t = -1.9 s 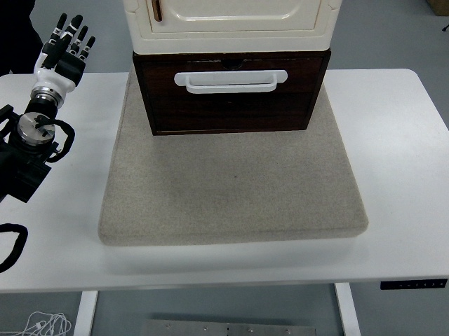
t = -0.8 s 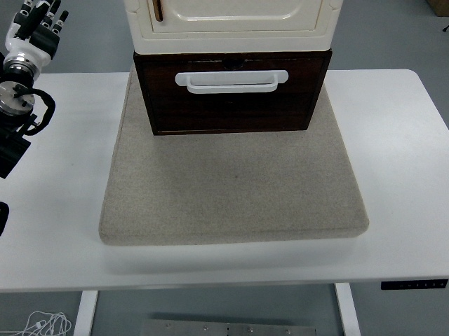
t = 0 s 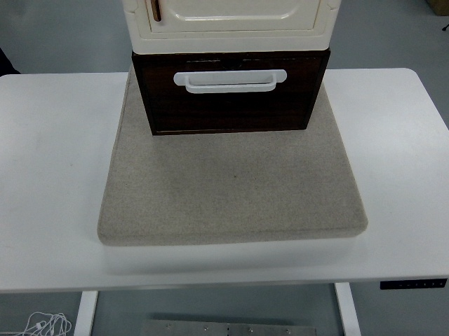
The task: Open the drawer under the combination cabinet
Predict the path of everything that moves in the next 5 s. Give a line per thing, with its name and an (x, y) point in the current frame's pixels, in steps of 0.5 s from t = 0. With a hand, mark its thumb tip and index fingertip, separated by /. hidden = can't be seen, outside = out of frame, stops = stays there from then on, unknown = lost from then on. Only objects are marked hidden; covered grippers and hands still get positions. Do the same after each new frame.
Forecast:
black and white robot hand: outside outside outside (247, 132)/(291, 72) (229, 128)/(260, 76) (227, 117)/(250, 67) (229, 121)/(248, 74) (232, 123)/(251, 76) (236, 132)/(255, 85) (234, 135)/(257, 89) (232, 140)/(259, 96)

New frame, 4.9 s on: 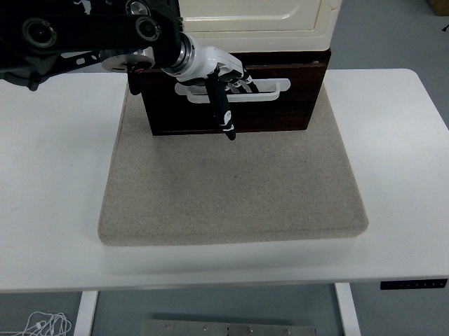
dark wooden drawer with white handle: (233, 84) (234, 87) (236, 91) (236, 95) (237, 97) stops
black and white robot hand: (232, 139)/(258, 94) (229, 145)/(260, 101) (233, 150)/(267, 108) (236, 155)/(272, 114) (239, 158)/(278, 118) (245, 155)/(286, 114) (267, 118)/(312, 67) (291, 74)/(341, 13) outside outside outside

